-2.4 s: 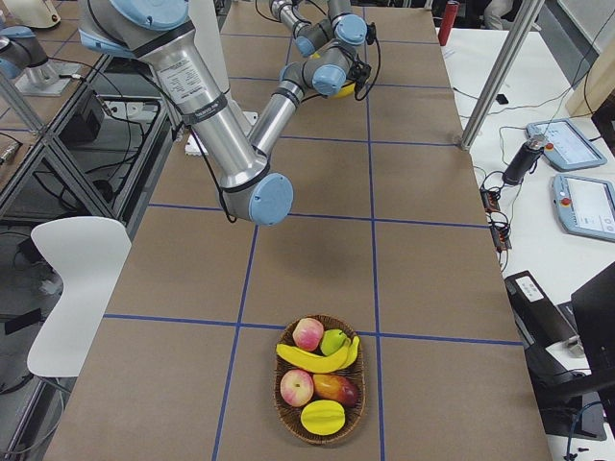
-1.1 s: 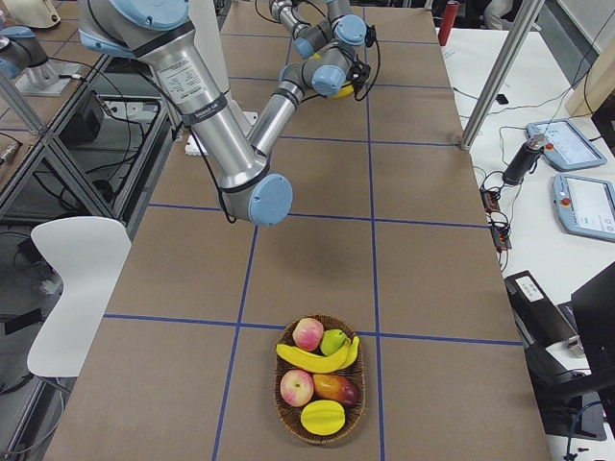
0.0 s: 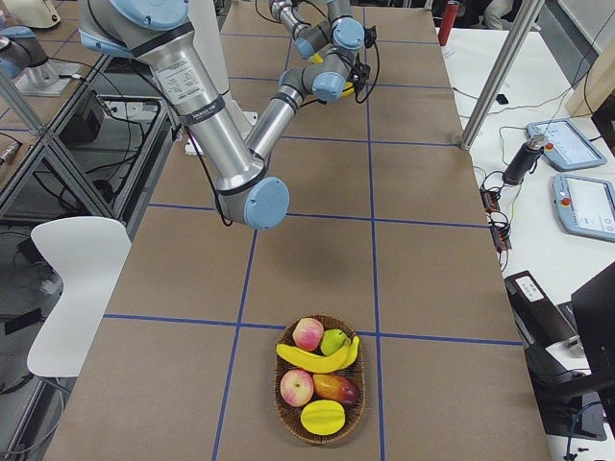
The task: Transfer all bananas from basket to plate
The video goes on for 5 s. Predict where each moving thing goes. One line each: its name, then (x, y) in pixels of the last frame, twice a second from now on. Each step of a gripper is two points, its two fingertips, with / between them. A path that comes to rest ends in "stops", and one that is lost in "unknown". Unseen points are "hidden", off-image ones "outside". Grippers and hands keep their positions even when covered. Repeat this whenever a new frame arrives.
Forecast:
yellow banana: (334, 87) (331, 83) (328, 79) (325, 74) (324, 69) stops
robot's left gripper: (356, 92)/(358, 89) (357, 97)/(359, 95) (352, 92)/(354, 91) (342, 77)/(341, 79) (336, 69)/(334, 72) (334, 64)/(331, 67) (333, 63)/(330, 67) (334, 64)/(331, 68) (335, 64)/(330, 70) (340, 57)/(331, 67) (349, 50)/(341, 59)
robot's right gripper: (331, 79)/(323, 101) (340, 73)/(331, 97) (358, 85)/(350, 110) (363, 110)/(358, 136) (367, 120)/(361, 145) (368, 121)/(362, 146) (368, 122)/(362, 147) (369, 123)/(363, 148) (369, 124)/(363, 149) (370, 126)/(364, 151) (374, 164)/(373, 190)

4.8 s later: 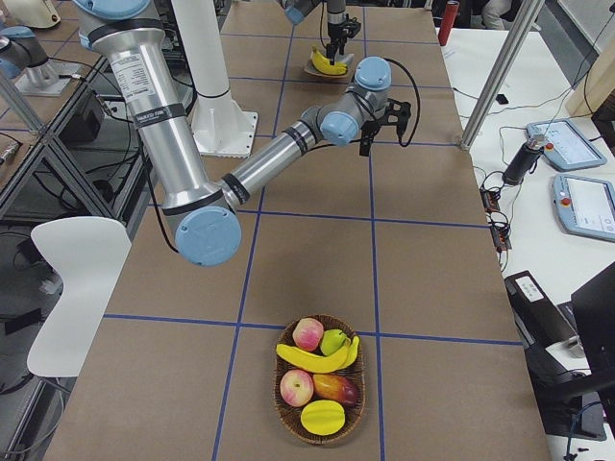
robot's right gripper: (373, 140)/(369, 165) (374, 204)/(377, 232) (358, 262)/(366, 293) (337, 291)/(346, 324) (326, 318)/(341, 350) (331, 330)/(352, 360) (329, 343)/(354, 370) (319, 349)/(343, 376) (317, 353)/(336, 380) stops

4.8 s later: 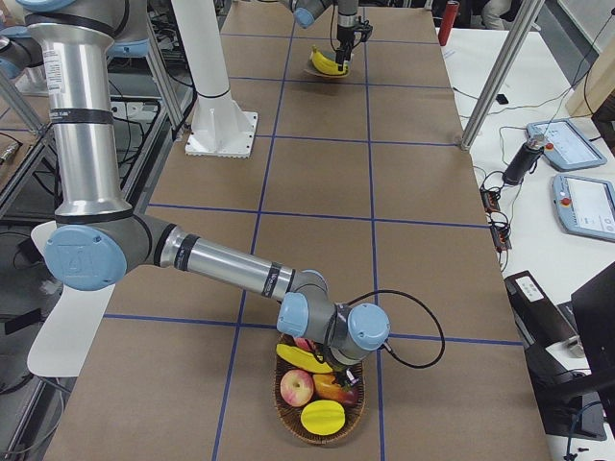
yellow banana: (315, 360) (315, 360) (315, 360) (315, 360) (315, 360) (315, 360) (316, 360) (317, 359) (325, 350) (353, 295) (381, 239)
robot's right gripper: (319, 354)/(335, 379) (319, 353)/(334, 377) (322, 351)/(336, 374) (322, 351)/(336, 374) (322, 352)/(335, 374) (321, 352)/(334, 374) (323, 353)/(333, 371) (332, 349)/(341, 363) (340, 346)/(349, 361) (361, 311)/(369, 327) (387, 245)/(389, 260)

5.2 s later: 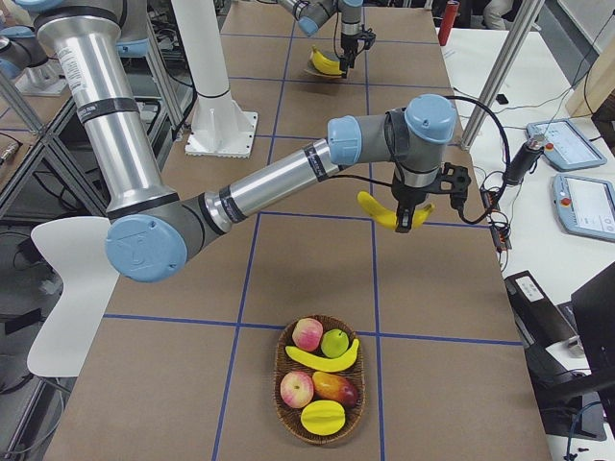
yellow banana: (393, 215) (401, 192) (409, 170) (408, 150) (398, 135) (387, 119) (387, 119) (389, 120) (386, 117) stops
robot's left gripper: (351, 69)/(344, 78) (352, 69)/(350, 79) (354, 72)/(359, 79) (357, 75)/(368, 77) (369, 80)/(384, 76) (375, 80)/(392, 72) (374, 84)/(391, 75) (373, 90)/(390, 81) (372, 95)/(390, 87) (368, 100)/(386, 93) (368, 106)/(388, 99)
robot's right gripper: (400, 218)/(399, 233) (421, 184)/(416, 198) (419, 164)/(412, 175) (407, 147)/(399, 157) (396, 134)/(387, 143) (388, 123)/(379, 131) (387, 120)/(378, 129) (390, 125)/(381, 134) (387, 118)/(380, 128) stops

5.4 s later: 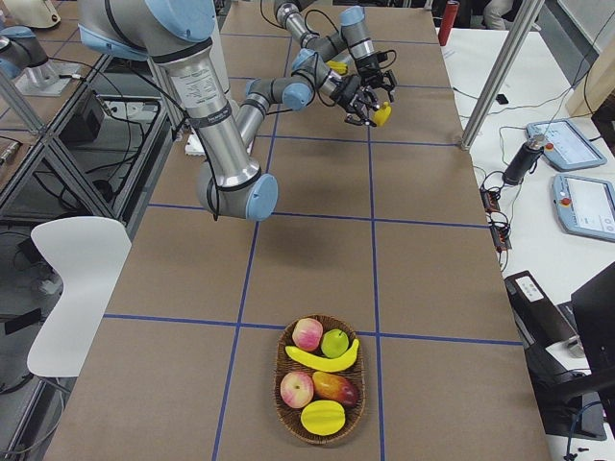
yellow banana: (381, 114) (382, 114) (382, 114) (382, 114) (382, 115) (381, 115) (381, 115) (390, 113) (395, 105) (394, 90) (393, 75)
robot's left gripper: (370, 110)/(392, 102) (376, 114)/(398, 106) (377, 117)/(399, 109) (376, 119)/(397, 112) (380, 122)/(390, 118) (379, 122)/(390, 118) (380, 122)/(390, 118) (388, 119)/(399, 115) (400, 112)/(410, 109) (404, 104)/(413, 102) (395, 86)/(402, 87)
robot's right gripper: (382, 116)/(376, 126) (383, 115)/(377, 125) (383, 116)/(377, 126) (383, 116)/(377, 126) (383, 116)/(377, 126) (384, 106)/(371, 128) (385, 104)/(371, 127) (383, 103)/(370, 126) (376, 100)/(363, 124) (387, 103)/(374, 126) (399, 126)/(390, 150)

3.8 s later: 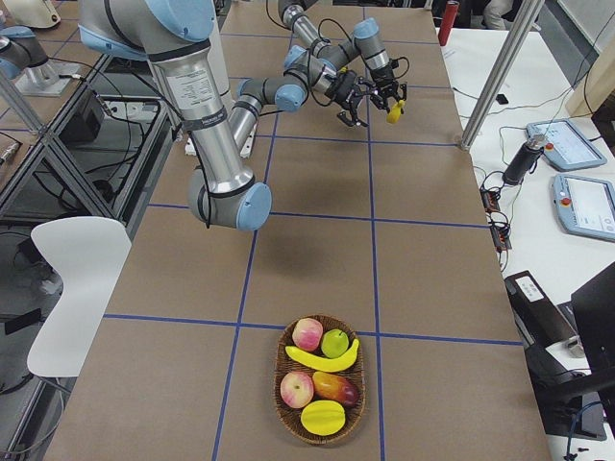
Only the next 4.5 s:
yellow banana: (395, 111) (394, 96) (393, 81) (389, 66) (370, 57) (354, 49) (347, 48) (343, 48) (340, 50) (336, 59)
robot's left gripper: (396, 115)/(406, 111) (403, 107)/(413, 104) (400, 96)/(408, 96) (388, 71)/(392, 72) (376, 56)/(375, 58) (364, 53)/(361, 55) (358, 53)/(354, 55) (355, 53)/(351, 55) (352, 55)/(348, 56) (350, 57)/(343, 59)
robot's right gripper: (378, 101)/(365, 125) (381, 101)/(368, 124) (397, 114)/(385, 137) (398, 144)/(392, 168) (392, 159)/(389, 183) (389, 167)/(387, 192) (389, 171)/(387, 196) stops

